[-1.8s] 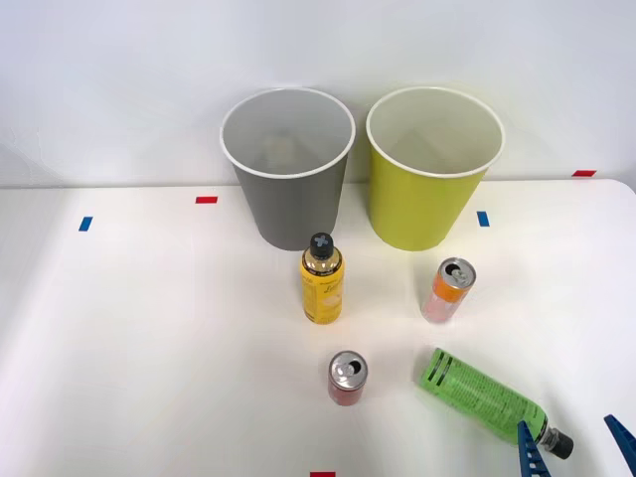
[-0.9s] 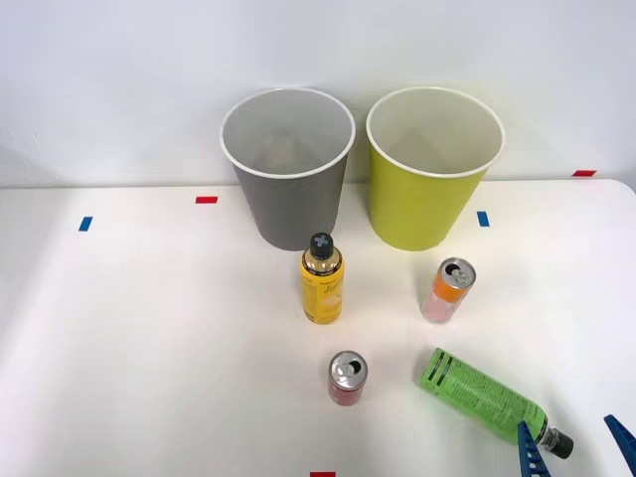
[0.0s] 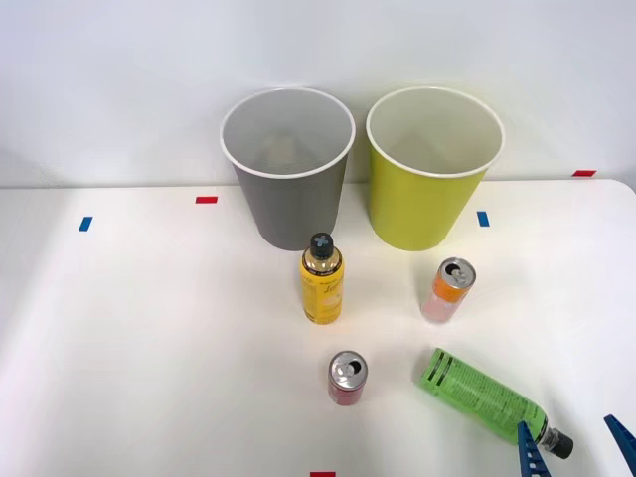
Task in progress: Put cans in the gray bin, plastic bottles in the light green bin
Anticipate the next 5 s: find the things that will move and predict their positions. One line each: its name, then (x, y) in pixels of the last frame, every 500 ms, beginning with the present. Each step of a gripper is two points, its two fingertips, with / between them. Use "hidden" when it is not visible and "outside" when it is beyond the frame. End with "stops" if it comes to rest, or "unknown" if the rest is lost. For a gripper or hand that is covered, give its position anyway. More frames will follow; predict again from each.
robot's right gripper: (527, 428)/(607, 422) (527, 428)/(607, 422) (527, 428)/(607, 422) (527, 428)/(607, 422) (527, 428)/(607, 422) (527, 428)/(607, 422) (527, 428)/(607, 422) (519, 440)/(595, 435) (509, 449)/(580, 415) (498, 434)/(561, 386) (504, 421)/(560, 367)

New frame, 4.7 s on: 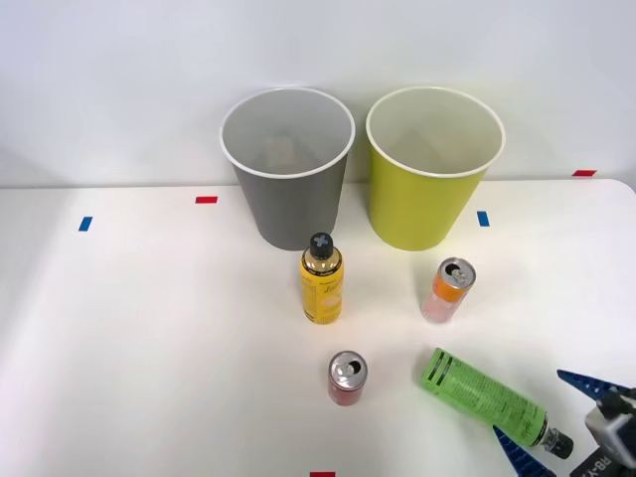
robot's right gripper: (500, 430)/(560, 379) (508, 426)/(558, 368) (501, 445)/(543, 382) (452, 419)/(490, 358) (454, 419)/(489, 356) (432, 407)/(466, 349) (436, 406)/(469, 347) (437, 402)/(469, 345) (437, 404)/(468, 349) (435, 407)/(465, 351) (433, 400)/(459, 351)

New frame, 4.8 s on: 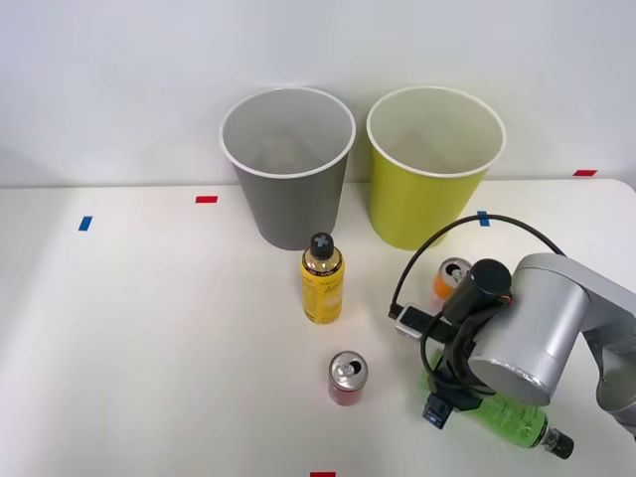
green plastic bottle: (493, 401) (497, 399) (505, 402) (513, 407) (504, 372) (485, 266) (509, 151) (530, 55) (519, 11) (475, 33) (453, 61)
robot's right gripper: (430, 404)/(460, 350) (443, 386)/(455, 363) (454, 379)/(459, 370) (466, 374)/(473, 365) (470, 330)/(479, 324) (460, 207)/(470, 204) (508, 88)/(517, 88) outside outside outside outside

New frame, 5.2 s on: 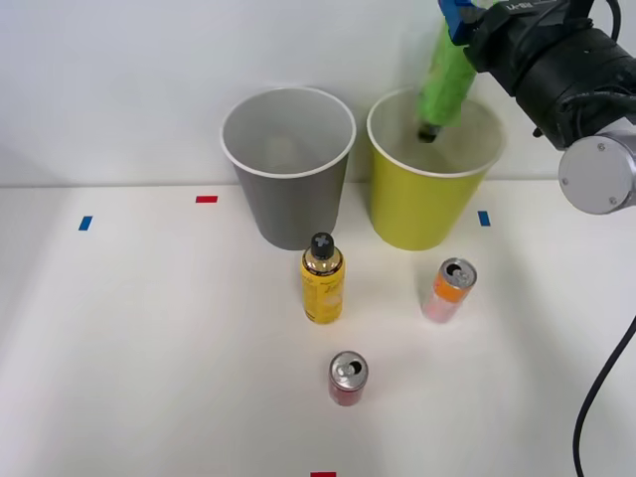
green plastic bottle: (449, 72) (436, 126) (424, 173) stops
robot's right gripper: outside (434, 10)/outside (513, 72)/(596, 55) (545, 182)/(628, 172) (521, 285)/(596, 274) (516, 319)/(593, 314) (499, 339)/(575, 333) (483, 362)/(556, 356) (453, 394)/(522, 374) (451, 406)/(526, 387) (458, 420)/(538, 409)

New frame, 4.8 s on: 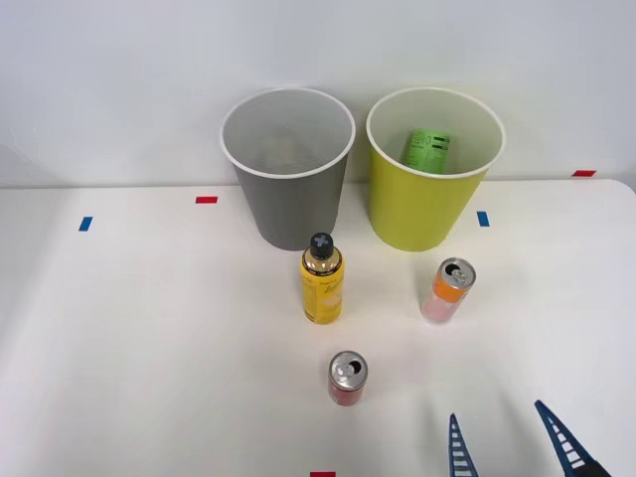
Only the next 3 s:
robot's right gripper: (458, 419)/(536, 407) (466, 421)/(547, 411) (459, 433)/(540, 420) stops

